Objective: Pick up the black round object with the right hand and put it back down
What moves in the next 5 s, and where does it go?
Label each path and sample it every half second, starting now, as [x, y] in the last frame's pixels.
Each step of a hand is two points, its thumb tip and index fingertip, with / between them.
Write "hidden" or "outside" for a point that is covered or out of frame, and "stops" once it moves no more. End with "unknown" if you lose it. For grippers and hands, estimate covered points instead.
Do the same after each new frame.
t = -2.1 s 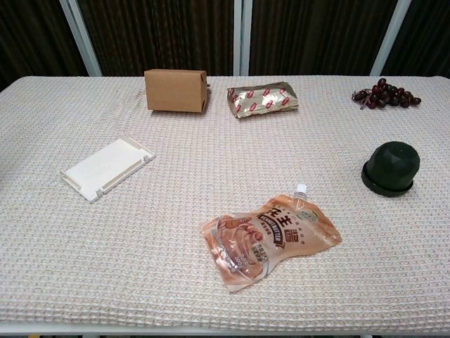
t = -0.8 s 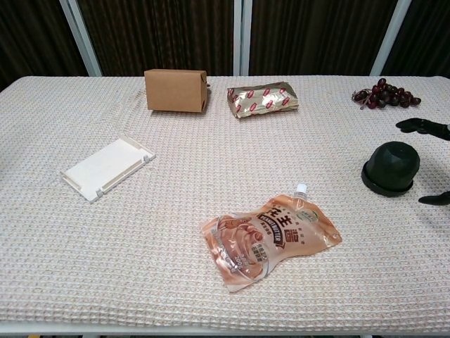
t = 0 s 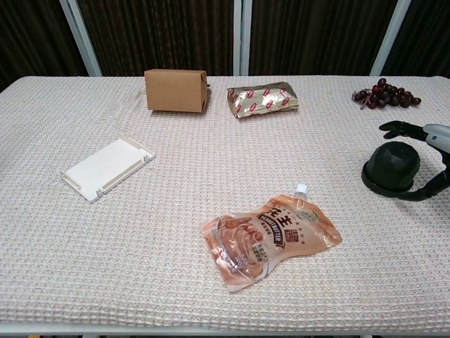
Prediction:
black dice cup cover: [392, 166] [392, 166] [392, 166] [392, 166] [394, 163] [400, 137] [417, 48] [401, 71] [391, 85] [388, 85] [346, 124]
black round dice tray: [387, 177] [387, 177] [387, 177] [387, 177] [389, 174] [393, 149] [406, 65] [392, 86] [382, 99] [380, 99] [342, 136]
right robot hand: [397, 196]/[380, 127] [394, 197]/[377, 132] [390, 199]/[374, 134] [390, 197]/[375, 133] [392, 192]/[377, 132] [396, 167]/[383, 118] [409, 88]/[396, 31] [396, 108]/[382, 53] [386, 121]/[372, 66] [382, 121]/[368, 66] [346, 156]/[326, 106]

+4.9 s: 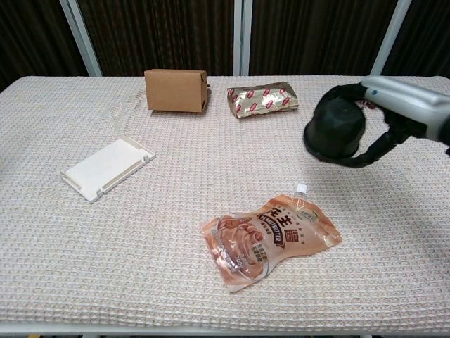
black dice cup cover: [336, 128] [387, 105] [325, 131] [305, 141] [319, 146] [375, 148] [384, 157] [386, 165] [386, 167] [386, 166] [393, 155]
black round dice tray: [331, 140] [383, 119] [322, 143] [302, 154] [316, 158] [371, 160] [380, 167] [380, 176] stops
right robot hand: [335, 161]/[316, 111] [387, 134]/[368, 89] [325, 160]/[308, 110] [308, 171]/[288, 119] [322, 175]/[302, 125] [376, 176]/[359, 129] [386, 183]/[368, 133] [388, 185]/[364, 120] [388, 186]/[361, 119] [387, 184]/[362, 124] [391, 169]/[370, 117]

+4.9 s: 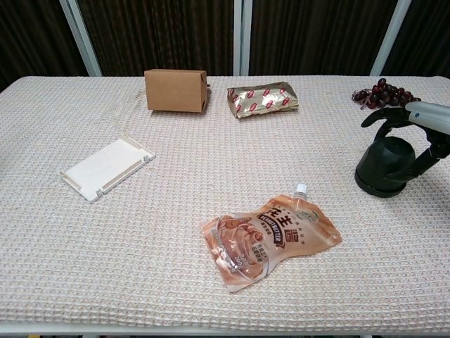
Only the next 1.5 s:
black dice cup cover: [386, 163] [420, 123] [443, 161] [438, 168]
right robot hand: [385, 177]/[362, 126] [418, 137]/[401, 82] [449, 176]/[427, 122] outside

